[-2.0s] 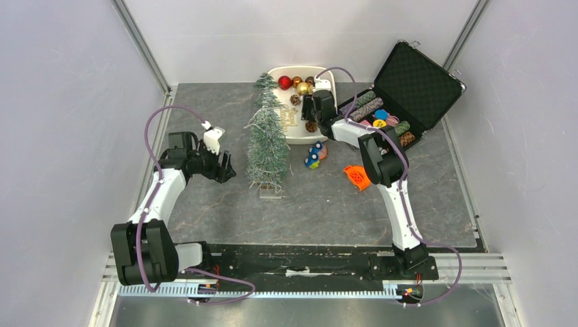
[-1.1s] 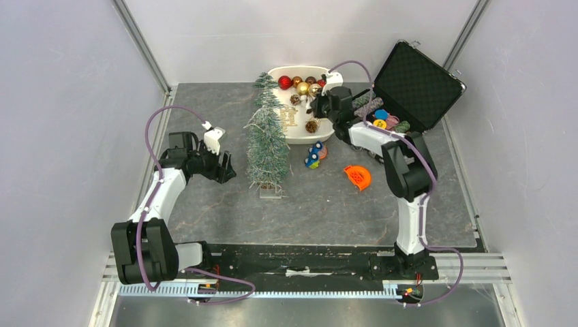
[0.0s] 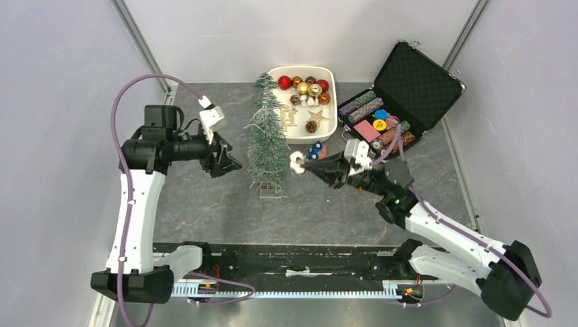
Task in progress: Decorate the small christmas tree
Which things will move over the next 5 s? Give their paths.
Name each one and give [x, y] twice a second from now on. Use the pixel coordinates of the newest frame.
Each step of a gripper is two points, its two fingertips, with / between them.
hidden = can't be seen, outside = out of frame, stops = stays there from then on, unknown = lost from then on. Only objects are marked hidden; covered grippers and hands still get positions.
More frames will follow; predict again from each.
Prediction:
white cotton boll ornament: [297, 163] [282, 160] [278, 155] [276, 150] [272, 149] [260, 148] [247, 148] [233, 138] [227, 130] [234, 135] [244, 138]
robot's left gripper: [233, 149]/[242, 165] [262, 155]/[267, 176] [271, 150]/[276, 168] [276, 159]/[276, 159] [272, 156]/[272, 156] [251, 160]/[251, 160] [233, 148]/[233, 148] [232, 149]/[232, 149] [225, 133]/[225, 133] [237, 147]/[237, 147] [246, 145]/[246, 145]
robot's right gripper: [302, 163]/[302, 162] [287, 158]/[287, 158] [281, 157]/[281, 157] [278, 157]/[278, 156] [273, 168]/[286, 149] [275, 181]/[290, 151] [287, 164]/[303, 138] [288, 170]/[303, 143] [280, 162]/[294, 137] [270, 157]/[283, 133] [264, 159]/[275, 135]

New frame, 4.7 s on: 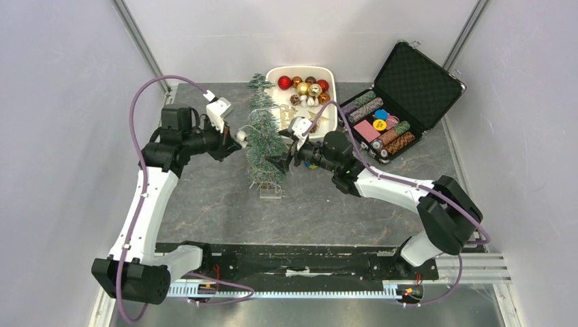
robot's left gripper: [241, 146]/[241, 146] [249, 144]/[249, 144] [252, 147]/[252, 147] [253, 147]/[253, 147] [255, 146]/[255, 146] [251, 147]/[255, 150] [243, 149]/[252, 154] [238, 151]/[249, 157] [236, 153]/[250, 163] [231, 156]/[246, 166] [226, 166]/[241, 179]
robot's right gripper: [266, 157]/[278, 133] [262, 160]/[272, 136] [259, 161]/[267, 138] [258, 162]/[266, 138] [258, 161]/[267, 137] [257, 162]/[266, 138] [256, 165]/[264, 140] [256, 166]/[263, 141] [256, 166]/[264, 141] [257, 167]/[265, 141] [262, 166]/[271, 139]

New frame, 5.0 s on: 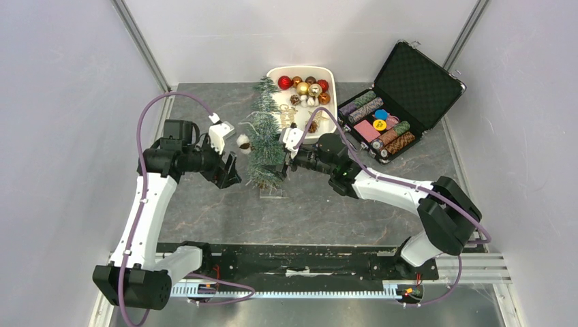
shiny pale gold bauble: [315, 89] [315, 89] [315, 89] [315, 89] [315, 89] [315, 89] [315, 89] [315, 89] [315, 89] [304, 89] [305, 103]
copper bauble: [324, 98] [324, 98] [324, 98] [324, 98] [324, 98] [324, 98] hidden hidden hidden [324, 112] hidden
robot's left gripper: [226, 166]/[240, 179] [225, 165]/[240, 178] [225, 163]/[239, 177] [225, 161]/[239, 176] [222, 155]/[237, 169] [214, 152]/[231, 163] stops
robot's right gripper: [262, 166]/[271, 139] [267, 165]/[277, 138] [275, 165]/[287, 138] [287, 162]/[301, 135] [320, 124]/[342, 106] [312, 84]/[327, 81] [309, 98]/[319, 96] [308, 101]/[318, 100] [311, 104]/[311, 104] [311, 100]/[311, 100] [309, 113]/[311, 112]

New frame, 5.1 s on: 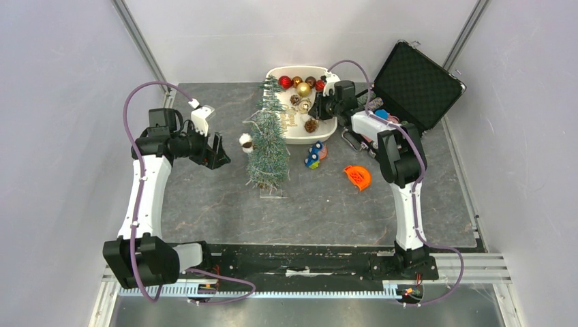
white cotton boll ornament: [312, 107] [314, 107] hidden hidden [316, 106] [321, 111] [285, 136] [261, 127] [258, 128] [257, 131] [252, 143]
robot's left gripper: [213, 151]/[229, 160] [213, 151]/[230, 160] [214, 151]/[230, 160] [215, 152]/[230, 160] [214, 153]/[230, 162] [214, 148]/[230, 159] [214, 147]/[230, 158] [215, 146]/[231, 157] [230, 140]/[242, 154] [242, 127]/[253, 140] [245, 129]/[255, 139]
robot's right gripper: [310, 112]/[314, 112] [308, 106]/[321, 99] [302, 114]/[310, 106] [308, 118]/[309, 117] [314, 95]/[314, 95] [321, 112]/[322, 112] [282, 146]/[282, 146] [259, 135]/[259, 135] [256, 138]/[256, 138] [256, 142]/[256, 142] [251, 153]/[251, 153]

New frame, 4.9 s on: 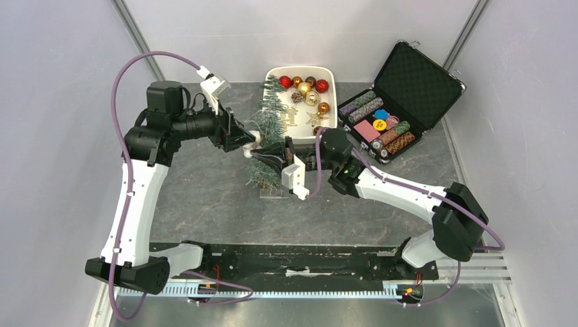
white cotton boll ornament: [252, 143] [254, 145] [256, 152] [265, 160] [273, 166] [270, 163] hidden hidden hidden hidden hidden
robot's left gripper: [245, 127]/[255, 137] [251, 139]/[251, 139] [250, 143]/[250, 143] [261, 149]/[261, 149] [275, 156]/[275, 156] [266, 150]/[266, 150] [267, 149]/[267, 149] [270, 146]/[270, 146] stops
robot's right gripper: [251, 153]/[251, 153] [251, 153]/[251, 153] [257, 164]/[257, 140] [265, 126]/[281, 98] [263, 87]/[288, 66] [254, 90]/[279, 73] [249, 99]/[269, 83] [247, 100]/[262, 87] [246, 102]/[260, 90] stops

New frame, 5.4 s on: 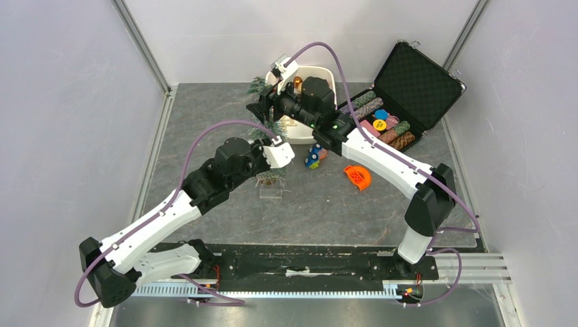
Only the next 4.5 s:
robot's left gripper: [266, 143]/[270, 150] [264, 141]/[271, 153] [263, 142]/[271, 160] [254, 134]/[267, 155] [250, 132]/[265, 152] [249, 131]/[264, 152] [244, 128]/[262, 150] [224, 119]/[248, 139] [205, 106]/[233, 117] [193, 112]/[218, 118]
robot's right gripper: [248, 105]/[261, 93] [248, 105]/[261, 94] [247, 106]/[261, 93] [246, 107]/[265, 89] [247, 108]/[266, 87] [249, 106]/[269, 82] [250, 105]/[268, 80] [297, 79]/[324, 57] [311, 96]/[330, 86] [302, 102]/[317, 89]

